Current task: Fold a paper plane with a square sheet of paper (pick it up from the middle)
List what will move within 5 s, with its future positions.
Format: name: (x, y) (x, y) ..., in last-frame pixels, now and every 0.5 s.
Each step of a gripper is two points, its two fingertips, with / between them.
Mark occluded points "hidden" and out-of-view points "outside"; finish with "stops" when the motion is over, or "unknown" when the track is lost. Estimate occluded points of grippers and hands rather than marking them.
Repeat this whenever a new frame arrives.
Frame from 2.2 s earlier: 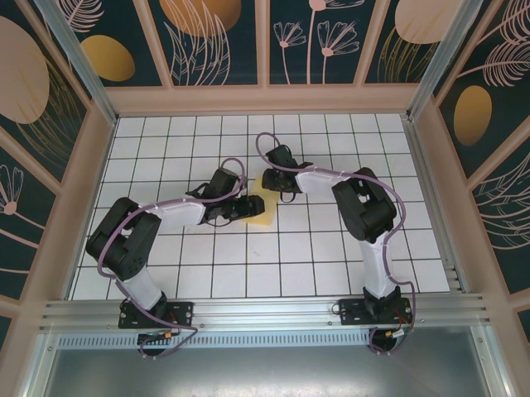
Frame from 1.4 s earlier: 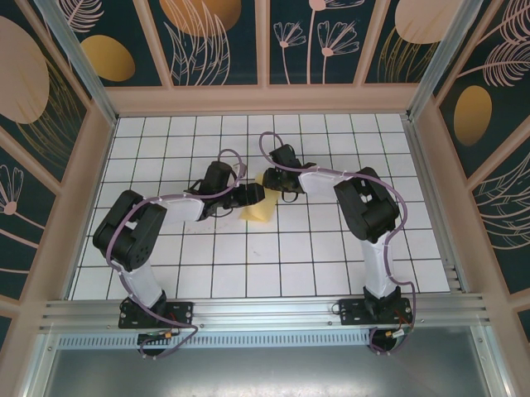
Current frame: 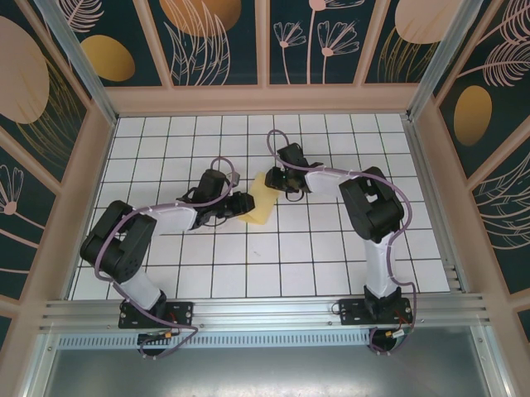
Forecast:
robot's left gripper: (249, 205)/(255, 204) (244, 213)/(247, 212) (243, 208)/(251, 206) (251, 203)/(259, 200) (254, 203)/(260, 200) (255, 204)/(256, 203) (255, 204)/(256, 204) (254, 205)/(256, 204) (256, 206)/(259, 205) (258, 209)/(262, 208) (260, 210)/(264, 208)
robot's right gripper: (269, 182)/(278, 184) (267, 195)/(273, 197) (266, 199)/(271, 201) (266, 199)/(271, 200) (269, 196)/(275, 199) (265, 202)/(271, 205) (259, 205)/(264, 207) (262, 207)/(263, 207) (267, 206)/(267, 206) stops

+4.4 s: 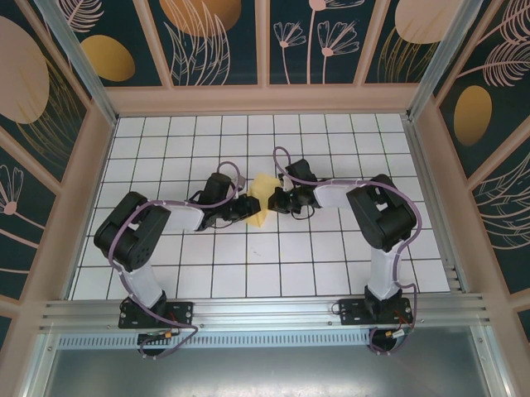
robot's right gripper: (269, 207)/(270, 208) (268, 204)/(269, 204) (269, 203)/(270, 203) (269, 202)/(269, 202) (268, 200)/(269, 201) (268, 200)/(268, 200) (267, 199)/(268, 199) (268, 195)/(272, 196) (268, 195)/(272, 196) (269, 192)/(272, 193) (263, 200)/(265, 201)

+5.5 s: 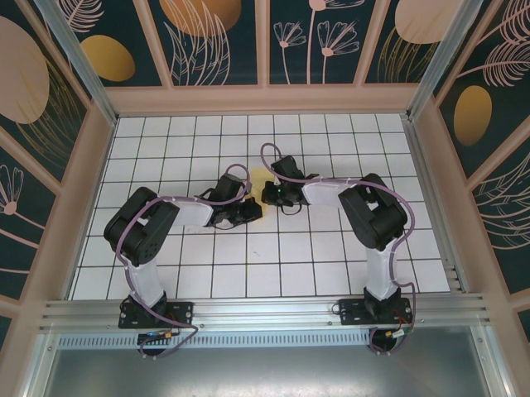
robot's left gripper: (260, 215)/(261, 214) (257, 211)/(259, 210) (255, 195)/(257, 194) (252, 196)/(254, 196) (250, 196)/(252, 195) (253, 187)/(255, 186) (247, 191)/(249, 190) (241, 188)/(244, 187) (250, 187)/(252, 186) (246, 189)/(248, 188) (236, 185)/(239, 184)

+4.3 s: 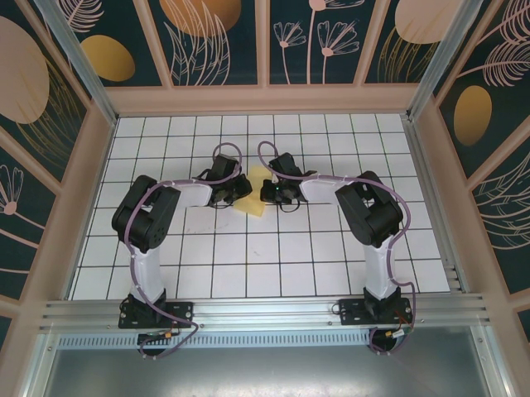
robot's left gripper: (247, 189)/(249, 189) (241, 187)/(243, 186) (244, 179)/(246, 178) (248, 190)/(249, 189) (248, 190)/(248, 190) (248, 190)/(249, 190) (248, 190)/(248, 190) (247, 190)/(248, 190) (248, 190)/(248, 190) (247, 190)/(249, 190) (250, 197)/(252, 196)
robot's right gripper: (264, 197)/(265, 197) (264, 196)/(264, 197) (264, 196)/(264, 196) (264, 196)/(264, 196) (260, 198)/(261, 198) (255, 204)/(256, 204) (256, 209)/(256, 209) (259, 215)/(260, 215) (261, 206)/(261, 206) (259, 211)/(260, 211) (260, 211)/(260, 211)

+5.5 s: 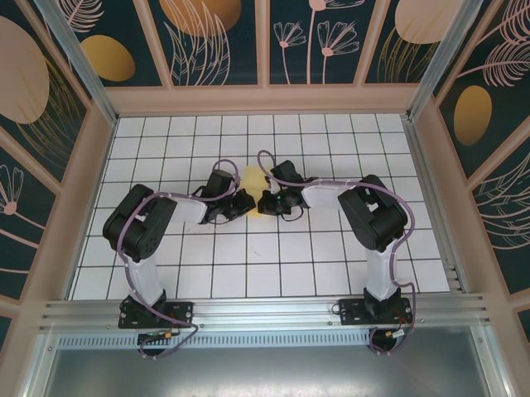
robot's left gripper: (254, 206)/(255, 205) (252, 204)/(253, 204) (250, 200)/(253, 198) (236, 184)/(239, 182) (245, 181)/(247, 180) (252, 196)/(254, 195) (248, 191)/(250, 190) (236, 182)/(239, 181) (220, 175)/(227, 172) (228, 194)/(237, 188) (236, 198)/(245, 192)
robot's right gripper: (260, 211)/(260, 211) (261, 212)/(262, 212) (261, 210)/(261, 210) (261, 211)/(261, 211) (261, 210)/(261, 210) (261, 210)/(261, 210) (261, 211)/(261, 211) (261, 211)/(261, 211) (261, 206)/(265, 206) (261, 188)/(266, 189) (266, 193)/(270, 194)

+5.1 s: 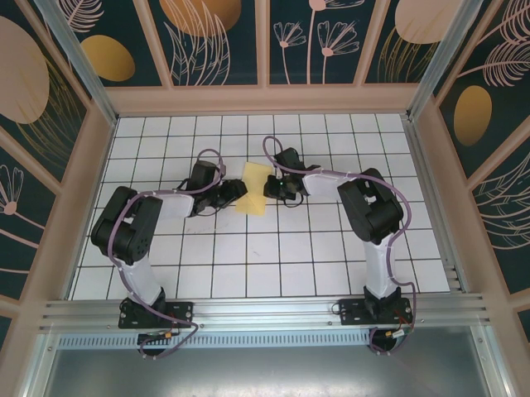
yellow folded paper: (254, 189) (254, 189) (254, 189) (254, 189) (254, 189) (253, 191) (253, 194) (253, 194) (253, 194) (252, 191) (248, 180)
robot's left gripper: (238, 196)/(246, 191) (239, 192)/(247, 187) (239, 194)/(247, 188) (239, 194)/(247, 188) (239, 194)/(247, 188) (239, 194)/(247, 188) (239, 194)/(247, 188) (239, 194)/(247, 189) (238, 195)/(247, 190) (233, 195)/(244, 188) (224, 205)/(238, 191)
robot's right gripper: (267, 193)/(270, 194) (268, 193)/(269, 194) (263, 187)/(266, 188) (260, 185)/(267, 186) (260, 190)/(267, 191) (257, 192)/(265, 193) (255, 201)/(263, 202) (255, 196)/(263, 198) (256, 197)/(265, 199) (255, 198)/(256, 198) (250, 175)/(251, 175)

